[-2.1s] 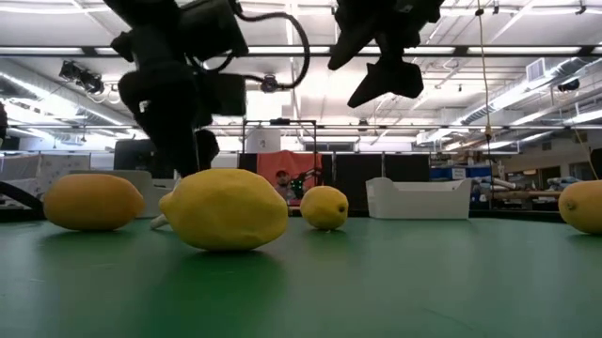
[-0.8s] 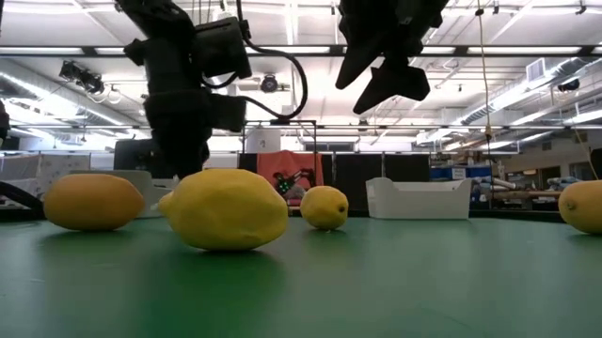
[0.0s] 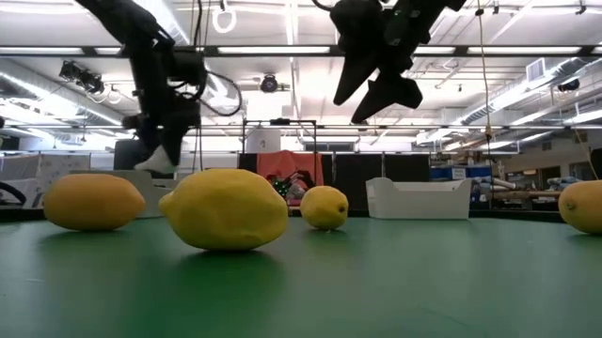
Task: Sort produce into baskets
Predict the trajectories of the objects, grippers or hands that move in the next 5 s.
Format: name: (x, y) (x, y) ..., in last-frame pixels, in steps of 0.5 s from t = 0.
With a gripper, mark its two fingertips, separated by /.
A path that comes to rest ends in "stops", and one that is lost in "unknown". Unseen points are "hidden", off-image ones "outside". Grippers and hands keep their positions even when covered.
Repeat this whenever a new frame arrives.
white garlic bulb: hidden hidden hidden hidden hidden (470, 217) (439, 216) (439, 216) (439, 216) (435, 216) (380, 175)
robot's left gripper: (162, 163)/(176, 165) (132, 164)/(157, 169) (191, 141)/(209, 127) (253, 96)/(260, 64) (262, 87)/(261, 45) (258, 85)/(257, 40) (258, 90)/(260, 51) (252, 97)/(256, 60) (260, 114)/(270, 87) (267, 136)/(280, 112) (272, 131)/(280, 111)
robot's right gripper: (336, 106)/(353, 124) (342, 119)/(358, 131) (460, 136)/(473, 144) (574, 113)/outside outside outside (459, 171)/(494, 181) (420, 182)/(443, 187) (434, 195)/(454, 200) (439, 213)/(455, 218) (368, 183)/(370, 186)

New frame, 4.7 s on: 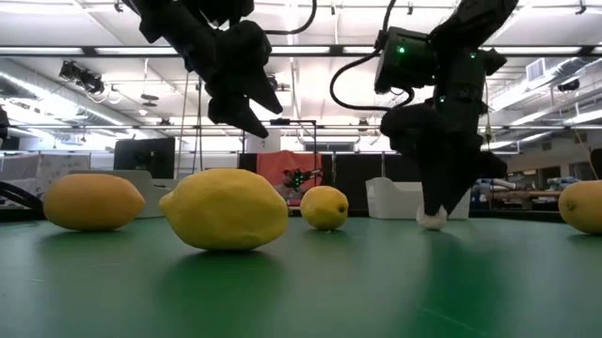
white garlic bulb: (432, 216) (345, 147) (288, 112) (274, 125) (262, 136) hidden hidden hidden hidden hidden hidden
robot's left gripper: (267, 136)/(280, 112) (282, 121)/(281, 103) (295, 101)/(291, 92) (294, 98)/(293, 93) (239, 140)/(246, 140) (142, 147)/(151, 152) (123, 162)/(142, 170) (193, 130)/(207, 125) (249, 46)/(243, 20) (249, 42)/(240, 15) (253, 59)/(244, 34)
robot's right gripper: (432, 216)/(441, 219) (305, 123)/(308, 129) (293, 97)/(295, 103) (291, 88)/(293, 96) (300, 114)/(316, 143) (311, 130)/(329, 159) (316, 109)/(334, 143) (412, 22)/(435, 70) outside outside outside

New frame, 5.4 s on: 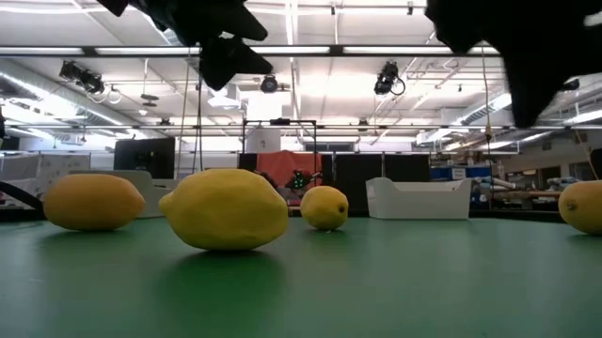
cream garlic bulb: hidden hidden hidden hidden hidden (365, 117) (283, 63) (273, 93) (248, 123) (168, 155) (130, 171)
robot's left gripper: (269, 70)/(264, 38) (275, 72)/(268, 36) (262, 88)/(250, 51) (260, 91)/(247, 54) (273, 73)/(263, 31) (287, 54)/(274, 6) (278, 68)/(269, 22) (274, 63)/(270, 42) (244, 135)/(248, 127) (158, 154)/(167, 154) (124, 168)/(143, 172)
robot's right gripper: (526, 127)/(528, 128) outside outside outside (592, 182)/(598, 189) (332, 95)/(340, 102) (280, 45)/(284, 58) (274, 37)/(279, 55) (326, 98)/(340, 121) (335, 123)/(346, 138) (332, 121)/(341, 139)

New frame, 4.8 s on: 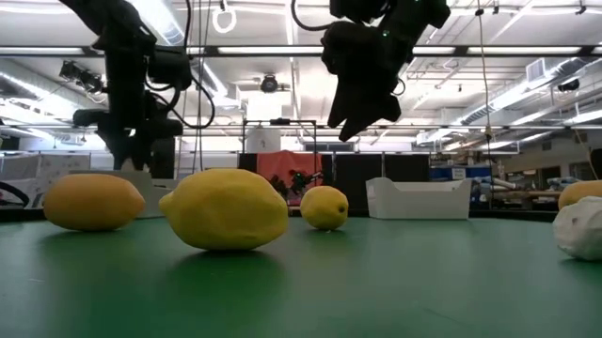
white garlic bulb: (583, 228) (583, 228) (583, 228) (583, 228) (583, 228) (534, 186) (373, 60) (343, 15) (332, 8) (322, 19) (312, 44)
robot's left gripper: (126, 167)/(139, 170) (125, 165)/(149, 170) (247, 104)/(252, 84) (279, 53)/(271, 22) (271, 56)/(257, 18) (281, 68)/(267, 29) (321, 31)/outside (327, 29)/outside (334, 24)/outside (338, 14)/outside (331, 50)/(333, 26)
robot's right gripper: (330, 127)/(341, 140) (350, 107)/(361, 135) (516, 54)/(491, 108) outside/(545, 148) outside/(565, 244) (539, 207)/(526, 213) (347, 59)/(352, 70) (322, 25)/(325, 33) (318, 19)/(320, 25) (294, 8)/(301, 17) (293, 37)/(311, 58)

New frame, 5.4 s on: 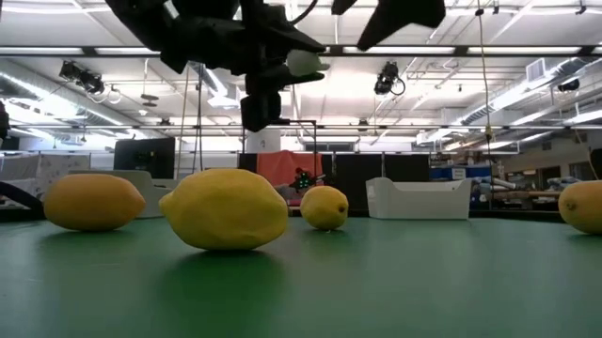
white garlic bulb: (305, 63) (242, 107) (204, 134) hidden hidden hidden hidden hidden hidden hidden hidden
yellow lemon: (325, 207) (325, 207) (325, 207) (325, 207) (325, 207) (325, 207) (325, 207) (325, 207) (325, 207) (325, 207) (307, 179)
robot's left gripper: (323, 74)/(325, 50) (289, 109)/(292, 95) (178, 144)/(186, 141) (123, 145)/(135, 145) (124, 157)/(148, 157) (191, 146)/(205, 137) (189, 144)/(197, 129) (145, 156)/(142, 141) (118, 176)/(106, 156) (158, 157)/(154, 129) (173, 145)/(173, 116)
robot's right gripper: (335, 18)/(360, 54) (391, 92)/(408, 110) (348, 150)/(363, 167) (296, 113)/(307, 139) (302, 126)/(314, 146) (293, 123)/(311, 142) (284, 113)/(303, 133) (276, 89)/(301, 116) (286, 66)/(315, 100) (310, 149)/(346, 171) (309, 195)/(349, 210)

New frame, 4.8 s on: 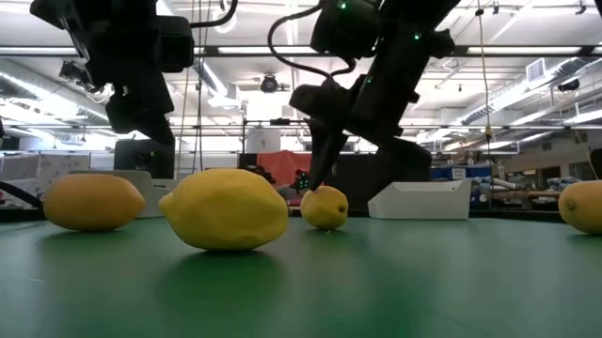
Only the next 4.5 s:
yellow lemon: (325, 207) (282, 136) (239, 64) (181, 23) (99, 29) (16, 35) hidden hidden hidden hidden
orange mango: (94, 202) (94, 202) (94, 202) (94, 202) (94, 202) (94, 202) (94, 202) (94, 202) (87, 201) (83, 110)
robot's left gripper: (171, 143)/(170, 112) (175, 145)/(173, 118) (220, 73)/(196, 36) (228, 19)/outside (219, 17)/outside (43, 48)/(8, 16) outside outside outside (36, 83)/outside
robot's right gripper: (312, 190)/(356, 207) (314, 205)/(339, 215) (220, 30)/(229, 76) outside/(215, 31) outside/(213, 40) (226, 115)/(252, 157) (188, 136)/(216, 171) (105, 170)/(141, 171) (95, 213)/(125, 212) (100, 129)/(116, 141)

